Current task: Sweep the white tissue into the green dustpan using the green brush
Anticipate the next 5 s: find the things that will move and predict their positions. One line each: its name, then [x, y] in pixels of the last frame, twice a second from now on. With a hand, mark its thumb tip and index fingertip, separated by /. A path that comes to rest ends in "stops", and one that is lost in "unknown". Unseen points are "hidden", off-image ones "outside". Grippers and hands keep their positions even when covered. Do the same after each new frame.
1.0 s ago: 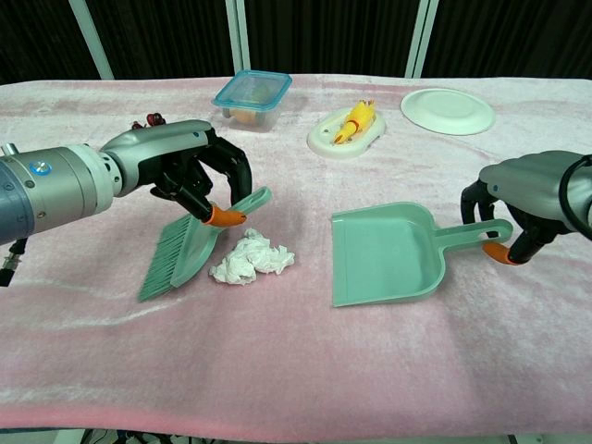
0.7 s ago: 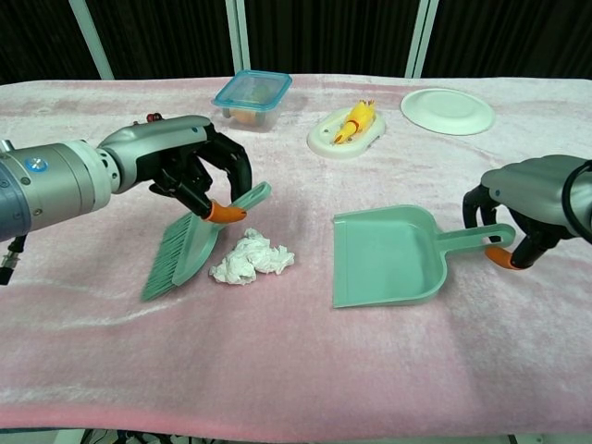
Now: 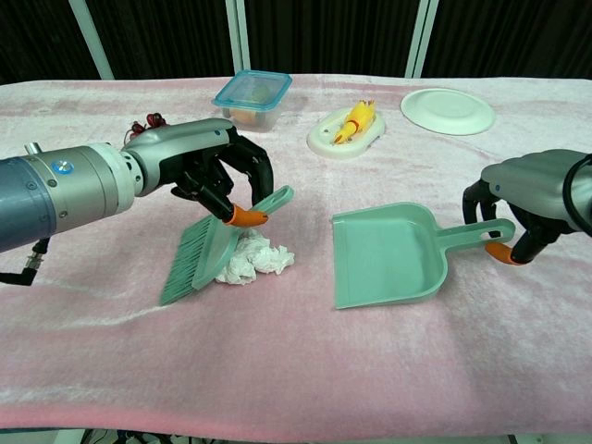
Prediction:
green brush: [215, 249] [244, 249] [314, 231] [326, 204] [322, 219] [350, 238] [402, 211] [372, 180] [285, 146] [202, 151] [172, 155]
green dustpan: [401, 253] [404, 254] [406, 250] [406, 250] [406, 252] [410, 252] [412, 251] [415, 250] [410, 253] [413, 259] [424, 264]
crumpled white tissue: [233, 269] [238, 269] [288, 269] [316, 260] [327, 256] [351, 252] [372, 248] [372, 248] [368, 248] [369, 256] [381, 260]
crumpled white tissue: [253, 246] [253, 246] hidden [344, 234] [345, 235] hidden [366, 226] [374, 227] [368, 225] [368, 231] [380, 231]
crumpled white tissue: [274, 259] [275, 259] [302, 271] [349, 278] [368, 282] [373, 282] [388, 279] [383, 276] [377, 278] [381, 285] [400, 296]
left robot hand: [267, 218]/[259, 207] [299, 217]/[289, 207] [373, 197]/[358, 188] [385, 164]/[370, 155] [380, 182]/[365, 173] [410, 203]/[392, 193] [467, 165]/[445, 157] [431, 130]/[411, 124] [338, 105]/[325, 95] [252, 117]/[244, 104] [224, 125]/[217, 111]
right robot hand: [486, 246]/[472, 228] [487, 248]/[474, 230] [489, 243]/[477, 227] [490, 245]/[478, 227] [490, 247]/[478, 230] [494, 247]/[481, 229] [496, 244]/[484, 228] [500, 243]/[487, 227] [495, 249]/[482, 231] [498, 258]/[484, 239] [513, 275]/[494, 243]

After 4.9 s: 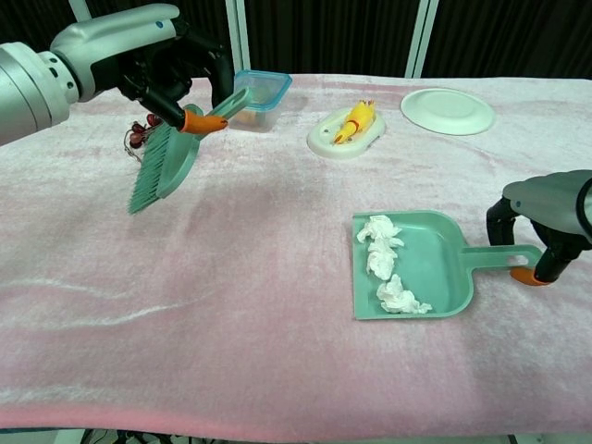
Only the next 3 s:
green brush: [175, 154] [161, 159] [108, 184] [77, 241] [93, 261] stops
left robot hand: [227, 123]/[219, 110] [214, 130]/[206, 117] [173, 181]/[167, 166] [147, 242]/[140, 228] [115, 238]/[131, 188] [48, 197]/[35, 118] outside
right robot hand: [511, 272]/[498, 250] [523, 286]/[478, 216] [537, 284]/[487, 192] [542, 279]/[491, 187] [562, 265]/[512, 172] [590, 227]/[553, 135] outside

